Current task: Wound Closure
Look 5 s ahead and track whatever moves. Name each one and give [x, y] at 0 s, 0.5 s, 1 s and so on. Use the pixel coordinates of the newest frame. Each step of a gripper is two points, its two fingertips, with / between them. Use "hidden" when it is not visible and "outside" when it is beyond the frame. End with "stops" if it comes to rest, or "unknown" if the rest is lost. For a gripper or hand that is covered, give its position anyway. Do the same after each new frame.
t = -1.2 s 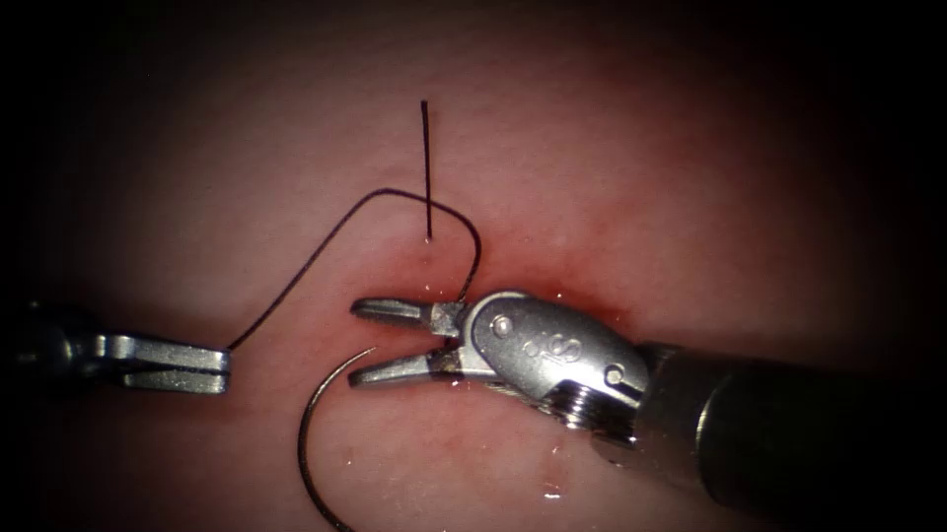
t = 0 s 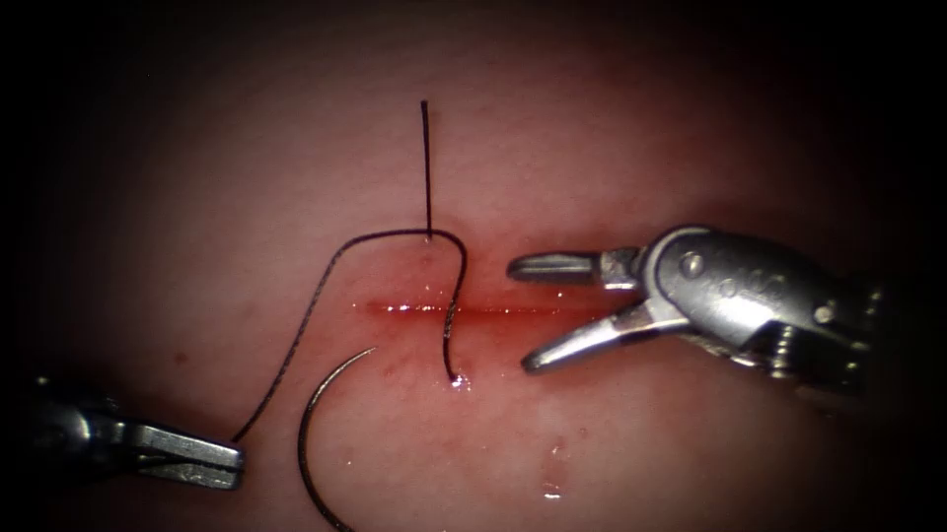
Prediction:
black suture thread: [364, 293] [374, 323] [382, 340] [380, 312] [379, 285] [381, 278] [400, 321] [428, 325] [409, 310] [379, 292] [358, 282]
left gripper: [243, 458]/[238, 480] [295, 489]/[288, 513] [305, 485]/[296, 511] [330, 393]/[323, 416] [354, 301]/[351, 321] [383, 254]/[381, 272] [408, 352]/[405, 368] [435, 436]/[430, 455] [434, 380]/[429, 400] [425, 290]/[421, 309] [417, 226]/[414, 246]
right gripper: [509, 269]/[524, 365] [432, 240]/[435, 257] [321, 208]/[324, 226] [341, 256]/[344, 274] [360, 304]/[364, 322] [377, 341]/[385, 363] [376, 265]/[407, 347] [384, 217]/[383, 305] [375, 254]/[377, 342] [362, 309]/[378, 401] [354, 347]/[381, 439]

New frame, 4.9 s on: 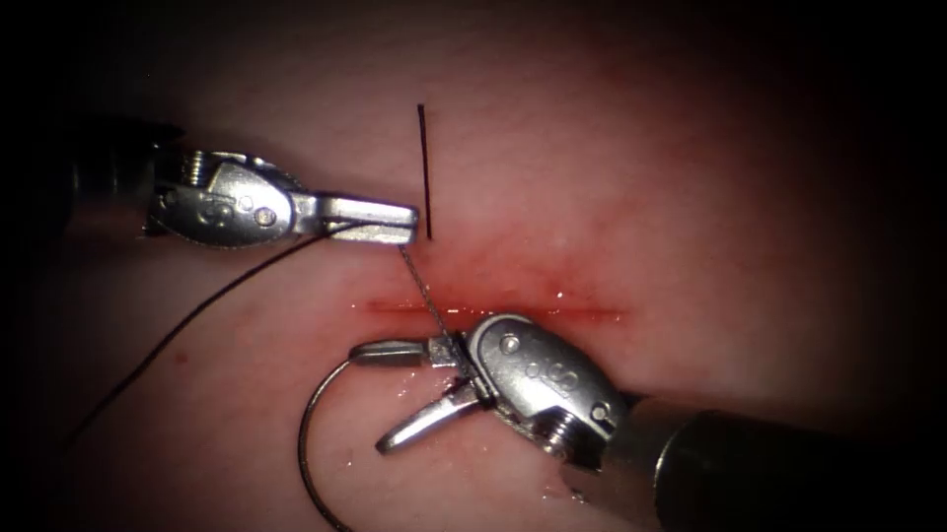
black suture thread: [355, 278] [369, 298] [382, 317] [402, 332] [412, 333] [412, 326] [409, 317] [399, 307] [388, 298] [376, 288] [377, 294]
left gripper: [417, 217]/[414, 236] [414, 263]/[411, 282] [411, 310]/[408, 328] [419, 358]/[416, 375] [435, 373]/[433, 393] [447, 345]/[445, 365] [454, 316]/[453, 334] [453, 287]/[451, 305] [449, 258]/[448, 276] [445, 229]/[444, 247] [442, 242]/[440, 262]
right gripper: [351, 353]/[379, 448] [365, 320]/[391, 403] [379, 287]/[402, 359] [389, 268]/[390, 323] [404, 257]/[374, 309] [431, 228]/[380, 283] [444, 208]/[381, 263] [440, 185]/[378, 235] [431, 161]/[374, 204] [422, 137]/[370, 174] [413, 155]/[402, 164]

